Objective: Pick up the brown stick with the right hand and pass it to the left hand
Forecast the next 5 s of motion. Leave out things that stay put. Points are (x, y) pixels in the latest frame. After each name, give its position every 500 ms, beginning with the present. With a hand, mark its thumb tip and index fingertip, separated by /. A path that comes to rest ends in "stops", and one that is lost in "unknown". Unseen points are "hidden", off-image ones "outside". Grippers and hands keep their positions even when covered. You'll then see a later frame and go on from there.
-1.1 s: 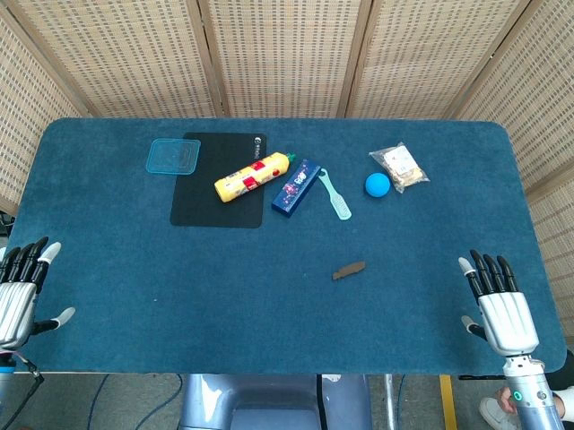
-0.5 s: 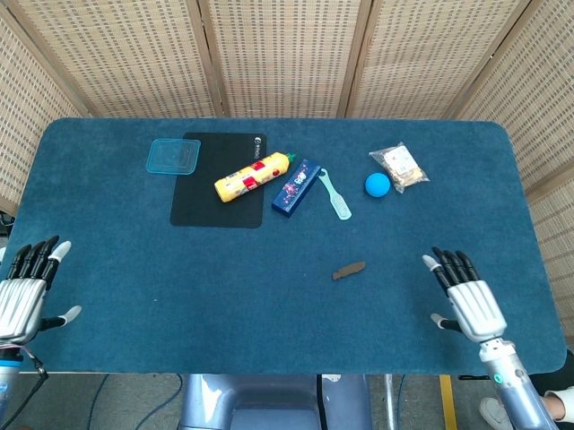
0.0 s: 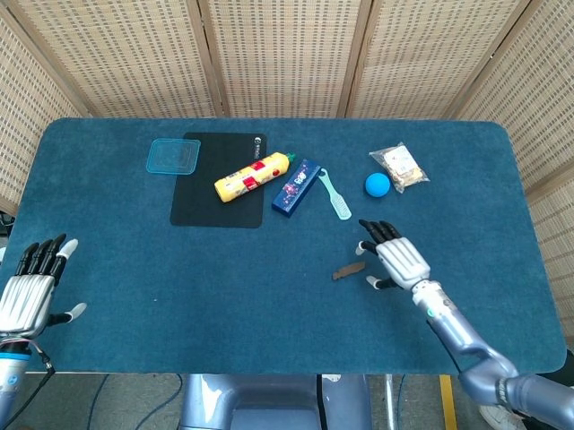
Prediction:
brown stick: (349, 270) (349, 270) (349, 270) (350, 269) (349, 268) (342, 267) (306, 261) (288, 255) stops
left robot hand: (84, 305)/(75, 241) (86, 305)/(79, 241) (87, 305)/(80, 242) (86, 305)/(80, 241) (89, 305)/(84, 240) (94, 303)/(91, 239) (150, 281)/(162, 222) (214, 271)/(233, 237) (251, 266)/(267, 243) (263, 263)/(276, 249) (268, 263)/(279, 253)
right robot hand: (369, 279)/(358, 252) (355, 272)/(347, 257) (353, 275)/(347, 262) (356, 275)/(349, 263) (356, 272)/(350, 260) (348, 271)/(343, 260) (312, 264)/(309, 254) (293, 259)/(291, 249) stops

